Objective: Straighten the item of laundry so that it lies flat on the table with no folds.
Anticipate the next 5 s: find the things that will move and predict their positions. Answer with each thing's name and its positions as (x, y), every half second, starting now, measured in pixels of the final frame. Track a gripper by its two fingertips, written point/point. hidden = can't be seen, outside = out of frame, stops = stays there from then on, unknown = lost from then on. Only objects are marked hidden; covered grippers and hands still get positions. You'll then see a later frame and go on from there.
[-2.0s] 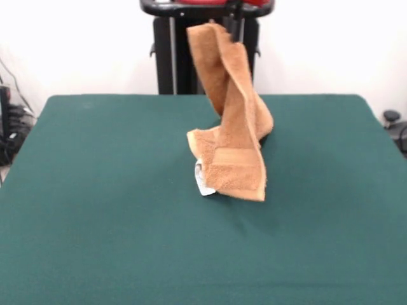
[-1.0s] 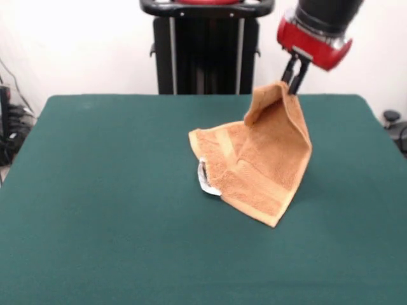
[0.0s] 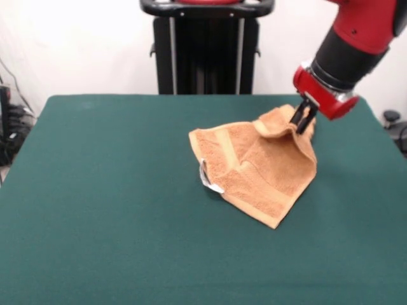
orange towel: (261, 161) (265, 163) (274, 165) (279, 167) (280, 168) (287, 170) stops
gripper: (292, 131)/(292, 131) (310, 138)/(310, 138) (340, 140)/(340, 140) (352, 143)/(352, 143) (352, 145)/(352, 145) (365, 151)/(365, 151) (372, 158)/(370, 152) (377, 164)/(370, 148) (368, 165)/(362, 149) (351, 147)/(348, 132) (330, 145)/(329, 131)

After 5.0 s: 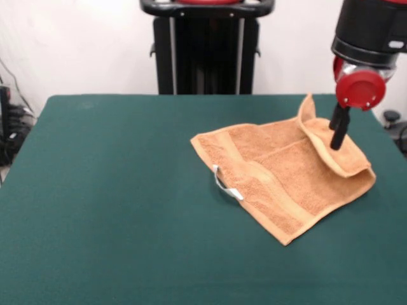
gripper: (330, 145)/(329, 131) (319, 157)/(317, 143) (308, 168)/(305, 154) (296, 182)/(294, 167) (300, 191)/(298, 175) (299, 194)/(298, 178) (314, 184)/(313, 167) (361, 174)/(356, 156) (384, 175)/(376, 156) (363, 174)/(357, 156) (314, 173)/(313, 157)

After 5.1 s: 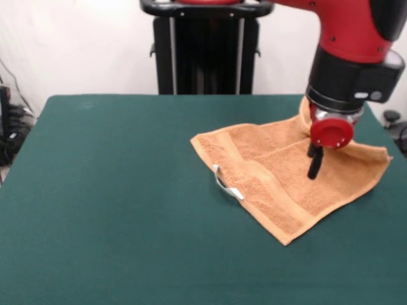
orange towel: (291, 170) (291, 170) (293, 170) (293, 170) (294, 170) (298, 167) (304, 166) (309, 166) stops
gripper: (308, 175)/(308, 159) (311, 178)/(307, 162) (324, 196)/(318, 181) (326, 201)/(328, 183) (327, 178)/(329, 160) (364, 158)/(362, 141) (376, 157)/(374, 138) (394, 143)/(389, 125) (404, 133)/(396, 117) (364, 131)/(354, 117) (329, 114)/(317, 98)

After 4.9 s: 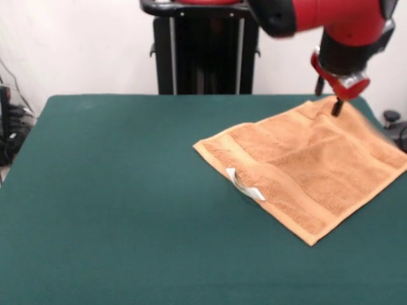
orange towel: (310, 166) (310, 166) (310, 166) (310, 166) (310, 166) (304, 172) (295, 179) (293, 180) stops
gripper: (332, 115)/(320, 100) (318, 116)/(306, 100) (305, 121)/(294, 105) (264, 153)/(253, 137) (233, 201)/(222, 186) (227, 207)/(212, 192) (211, 221)/(191, 205) (172, 219)/(153, 202) (142, 212)/(123, 194) (126, 213)/(109, 196) (80, 176)/(76, 160)

